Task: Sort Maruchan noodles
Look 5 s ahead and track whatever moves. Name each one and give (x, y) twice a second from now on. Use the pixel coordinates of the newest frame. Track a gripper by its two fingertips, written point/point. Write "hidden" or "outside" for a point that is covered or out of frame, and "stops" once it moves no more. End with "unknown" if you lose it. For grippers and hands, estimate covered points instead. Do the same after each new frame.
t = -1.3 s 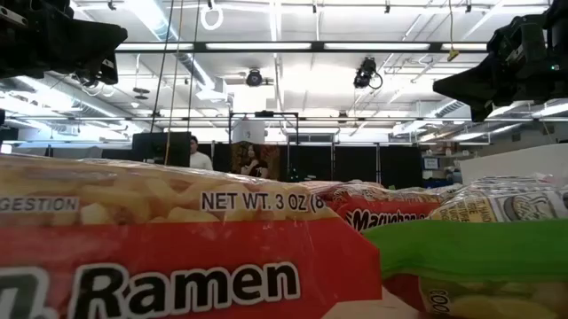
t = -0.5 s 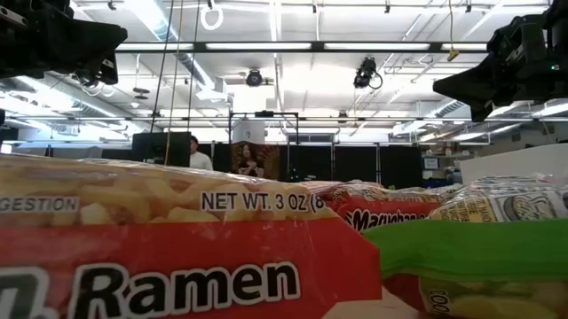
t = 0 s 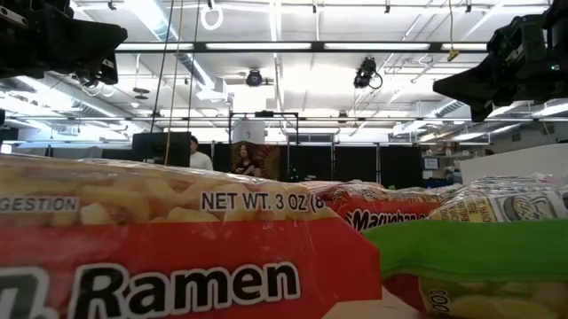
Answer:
robot's left gripper: (127, 35)/(124, 33) (127, 32)/(124, 30) (107, 19)/(104, 14) (162, 29)/(162, 28) (87, 59)/(88, 58) (16, 123)/(20, 120) outside outside outside (58, 182)/(59, 183) (177, 50)/(179, 49)
robot's right gripper: (432, 87)/(432, 89) (432, 87)/(432, 89) (432, 87)/(432, 89) (432, 87)/(432, 89) (432, 84)/(431, 84) (434, 60)/(434, 62) (415, 81)/(415, 83) (406, 85)/(406, 86) (406, 84)/(407, 86) (405, 83)/(406, 84) (404, 79)/(405, 81)

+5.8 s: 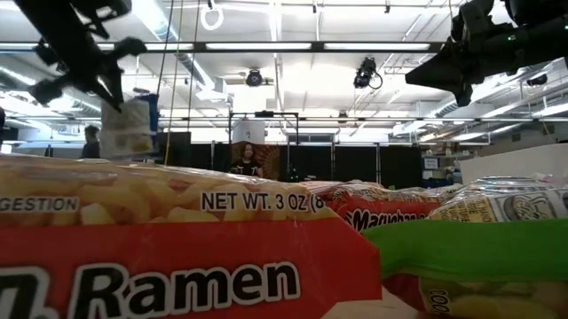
blue ramen packet: (130, 128) (111, 143) (105, 155) (125, 157) (130, 158) (122, 159) (133, 166) stops
robot's left gripper: (122, 112)/(123, 111) (110, 125)/(111, 124) (113, 137)/(114, 136) (129, 149)/(131, 149) (121, 149)/(122, 148) (114, 160)/(114, 160) (132, 163)/(133, 161) (140, 160)/(148, 152) (143, 129)/(151, 117) (194, 85)/(203, 69) (246, 95)/(261, 83)

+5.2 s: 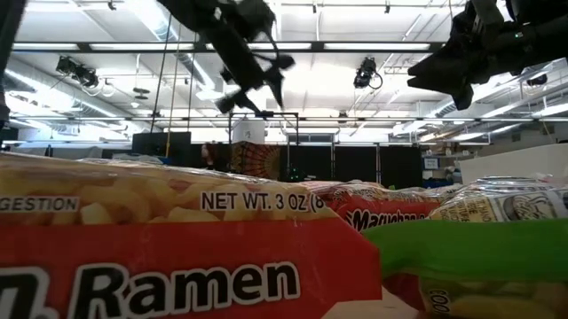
blue ramen packet: hidden hidden hidden hidden (280, 135) hidden (202, 58) (213, 60) (236, 52) (260, 36) (257, 32)
robot's left gripper: (270, 123)/(285, 111) (266, 164)/(288, 159) (249, 177)/(264, 182) (255, 203)/(266, 205) (280, 150)/(280, 150) outside (216, 41)/(217, 39) (193, 78)/(194, 77) (238, 42)/(238, 41) (253, 22)/(253, 21) (253, 21)/(253, 20)
robot's right gripper: (407, 75)/(407, 85) (410, 85)/(410, 95) (409, 89)/(410, 98) (408, 92)/(409, 102) (408, 88)/(408, 98) (407, 82)/(407, 93) (405, 73)/(404, 84) (396, 72)/(396, 82) (325, 31)/(330, 36) (278, 21)/(293, 29) (263, 39)/(272, 43)

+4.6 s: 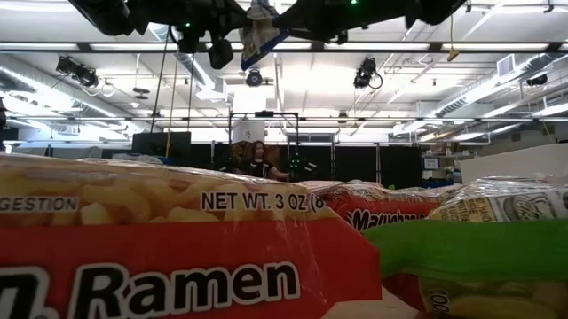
blue ramen packet: (261, 35) (257, 32) (282, 49) (324, 107) (333, 117) (327, 115) (280, 99) (226, 121) (173, 143) (142, 158) (143, 160)
robot's left gripper: (253, 21)/(253, 20) (254, 21)/(253, 20) (259, 10)/outside (285, 30)/(300, 6) (340, 78)/(351, 60) (341, 112)/(351, 102) (295, 100)/(296, 98) (172, 108)/(174, 108) (157, 152)/(159, 153) (148, 163)/(150, 164) (146, 162)/(153, 163)
robot's right gripper: (273, 23)/(288, 32) (267, 39)/(274, 42) (295, 45)/(297, 46) (354, 107)/(353, 108) (363, 106)/(361, 106) (353, 98)/(351, 98) (349, 74)/(346, 74) (364, 37)/(361, 45) (332, 36)/(334, 49) (320, 25)/(328, 44) (307, 22)/(317, 41)

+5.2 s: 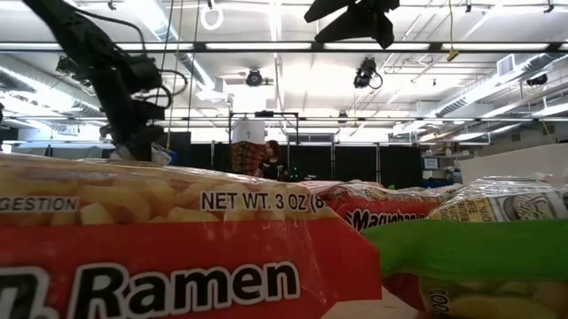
robot's left gripper: (141, 167)/(149, 169) (143, 153)/(148, 158) (135, 160)/(135, 160) (161, 152)/(161, 152) (144, 153)/(144, 155) (139, 127)/(141, 131) (177, 89)/(184, 84) (227, 65)/(233, 55) (226, 75)/(235, 68) (274, 141)/(285, 140) (268, 198)/(279, 213)
robot's right gripper: (307, 21)/(317, 41) (310, 27)/(319, 45) (315, 30)/(324, 47) (317, 32)/(325, 49) (326, 32)/(333, 50) (375, 61)/(372, 70) (380, 137)/(376, 135) (340, 207)/(339, 198) (303, 100)/(307, 98) (366, 4)/(367, 9) outside/(384, 5)

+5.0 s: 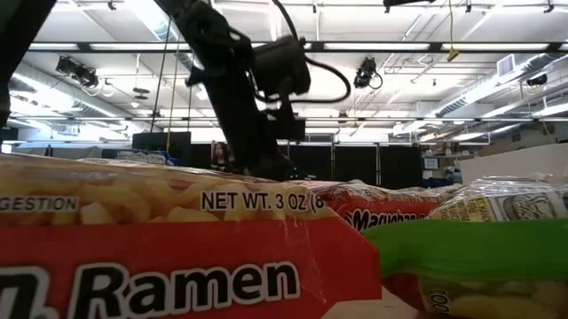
blue ramen packet: hidden hidden (227, 128) (147, 81) (147, 95) (147, 110) (123, 125) (122, 148) (126, 155) stops
robot's left gripper: (268, 198)/(279, 213) (255, 197)/(256, 198) (219, 100)/(221, 100) (158, 70)/(159, 70) (159, 114)/(160, 113) (147, 100)/(149, 99) (122, 108)/(123, 107) (120, 145)/(121, 144) (129, 148)/(130, 145) (129, 152)/(132, 150) (132, 157)/(140, 153)
robot's right gripper: outside/(384, 5) (382, 5)/(381, 10) (392, 15)/(390, 22) (387, 28)/(385, 34) (389, 37)/(388, 44) (388, 37)/(389, 45) (389, 34)/(390, 44) (387, 26)/(389, 38) (369, 25)/(373, 38) (360, 30)/(363, 44) (361, 29)/(363, 43)

